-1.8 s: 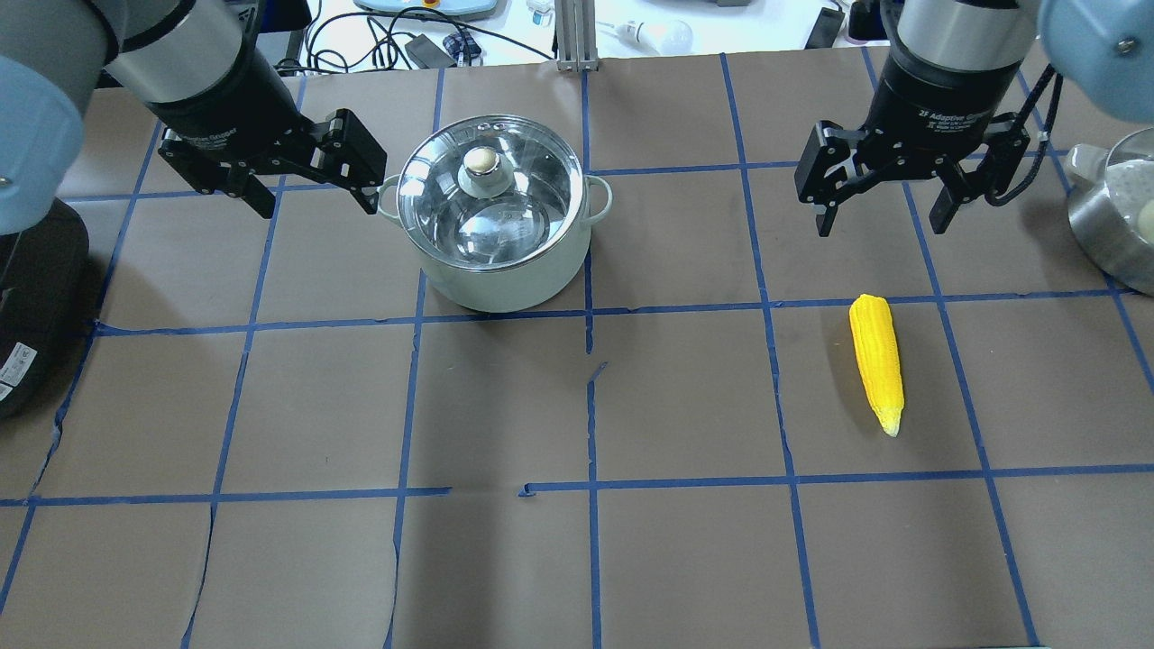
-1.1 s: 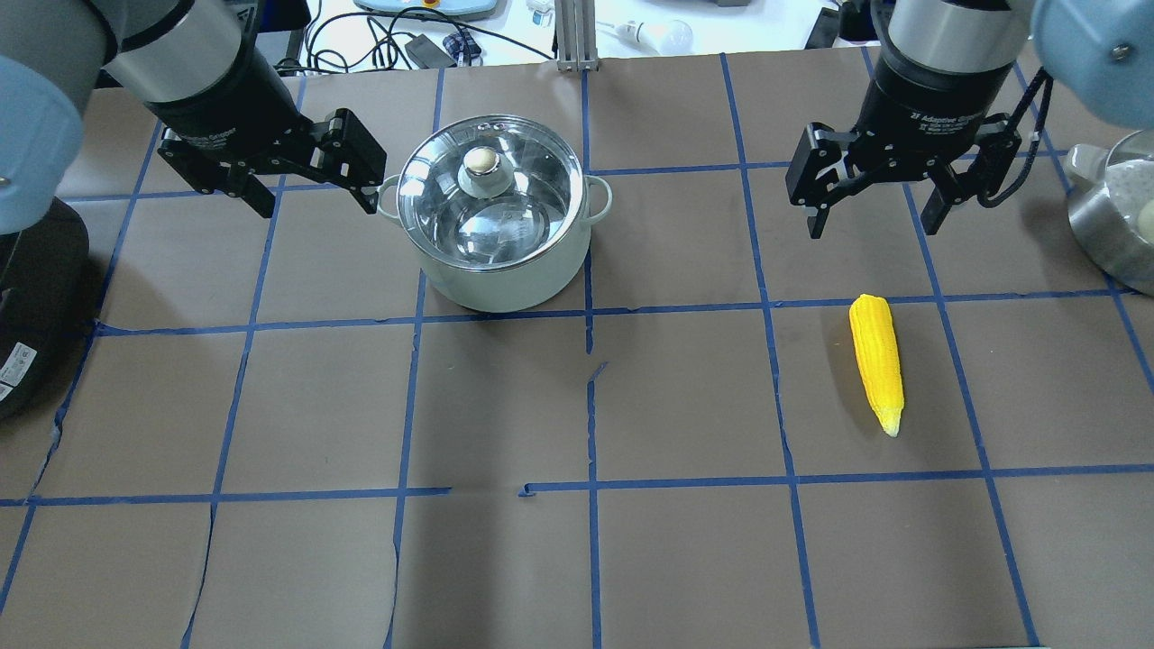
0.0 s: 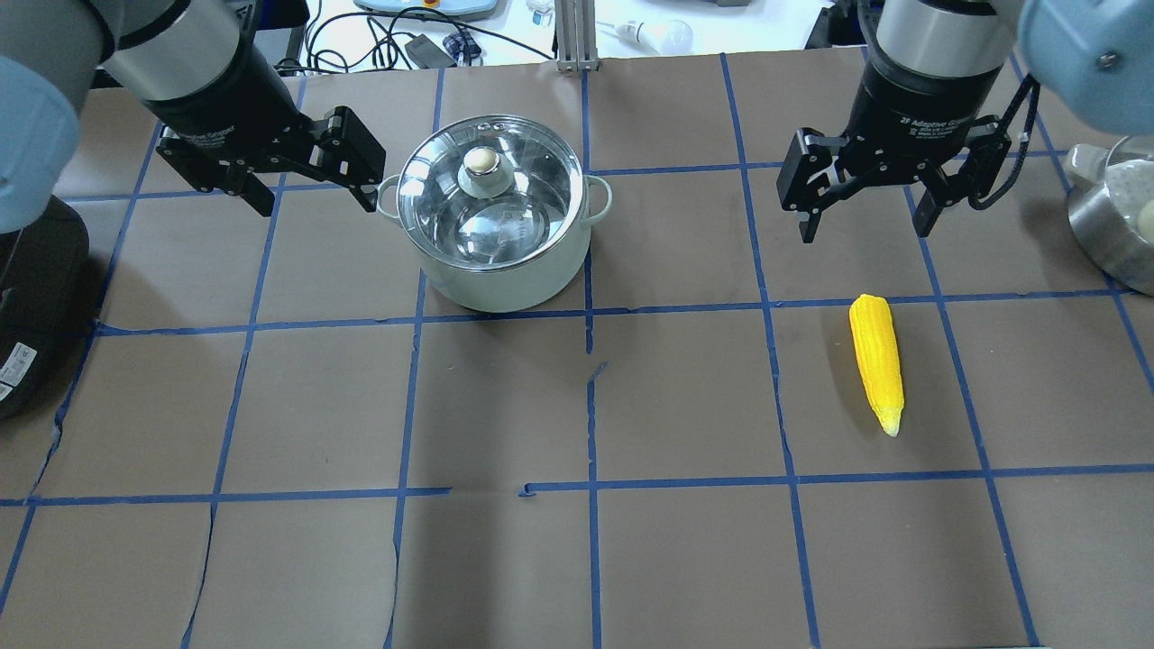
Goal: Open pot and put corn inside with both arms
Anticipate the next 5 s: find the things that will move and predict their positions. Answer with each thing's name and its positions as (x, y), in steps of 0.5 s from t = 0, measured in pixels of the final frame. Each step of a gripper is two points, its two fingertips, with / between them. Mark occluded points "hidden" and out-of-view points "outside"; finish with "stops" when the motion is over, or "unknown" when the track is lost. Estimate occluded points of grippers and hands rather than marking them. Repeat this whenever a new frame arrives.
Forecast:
robot's left gripper: (276, 208)/(370, 204) (276, 209)/(370, 204) (275, 209)/(369, 204) (275, 209)/(369, 204) (275, 208)/(369, 204) (275, 208)/(369, 204) (274, 208)/(369, 204) (274, 208)/(369, 204) (271, 208)/(366, 203) (286, 195)/(377, 187) (364, 174)/(447, 163)
robot's right gripper: (808, 237)/(913, 232) (809, 236)/(913, 231) (808, 235)/(912, 230) (810, 236)/(914, 231) (811, 237)/(916, 232) (812, 203)/(913, 199) (836, 207)/(933, 205) (875, 270)/(960, 277) (851, 323)/(927, 329) (839, 347)/(909, 353) (838, 362)/(903, 368)

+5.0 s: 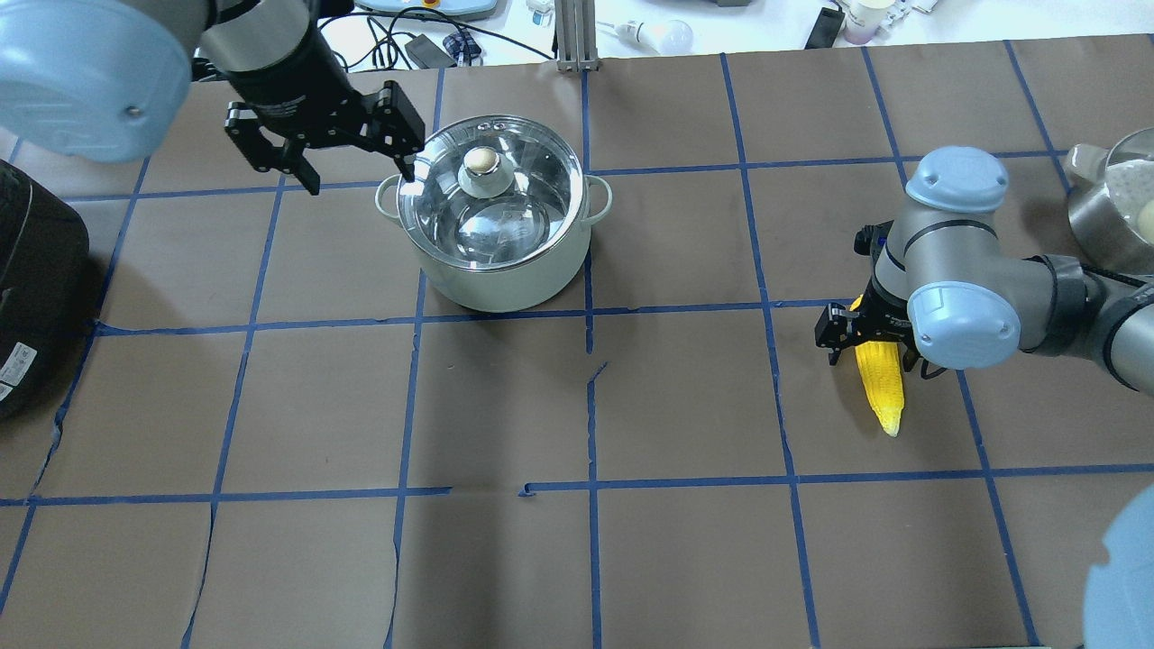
glass pot lid: (492, 191) (492, 191) (493, 191) (496, 191) (497, 188) (473, 173) (409, 175) (315, 207) (255, 258) (255, 303) (258, 319)
yellow corn cob: (876, 362) (873, 348) (869, 261) (840, 219) (808, 185) (762, 166) (702, 155) (633, 146) (568, 141) (520, 178) (495, 206)
robot's left gripper: (360, 175)/(444, 164) (417, 162)/(493, 153) (442, 176)/(511, 169) (464, 180)/(521, 174) (473, 175)/(510, 172) (463, 158)/(500, 154) (381, 147)/(419, 143) (260, 186)/(297, 184) (224, 278)/(258, 276) (234, 305)/(266, 304) (227, 308)/(260, 306)
robot's right gripper: (838, 362)/(903, 368) (856, 349)/(887, 352) (853, 266)/(885, 267) (822, 221)/(848, 220) (798, 194)/(824, 192) (746, 171)/(772, 167) (702, 175)/(728, 171) (609, 147)/(635, 145) (529, 151)/(553, 150) (483, 172)/(530, 170) (482, 167)/(552, 156)

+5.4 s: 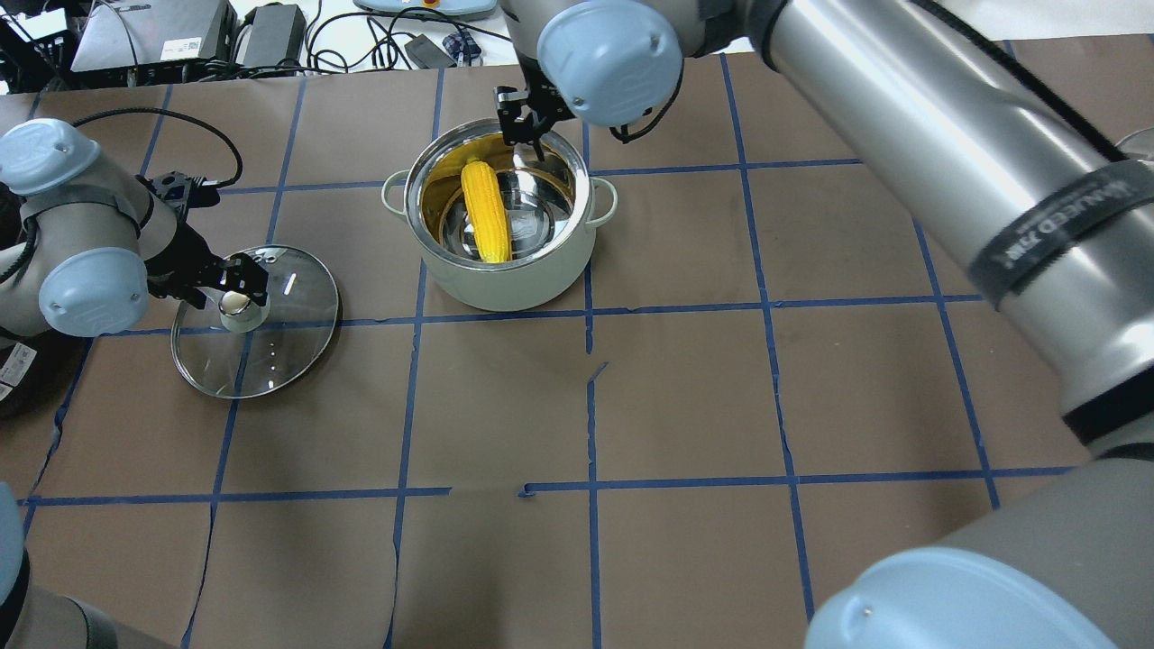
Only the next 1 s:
robot's left gripper: (212, 303)/(262, 300) (200, 234)/(267, 232) (233, 140)/(319, 132)
robot's right gripper: (550, 155)/(626, 139) (717, 168)/(803, 154) (808, 214)/(905, 208)

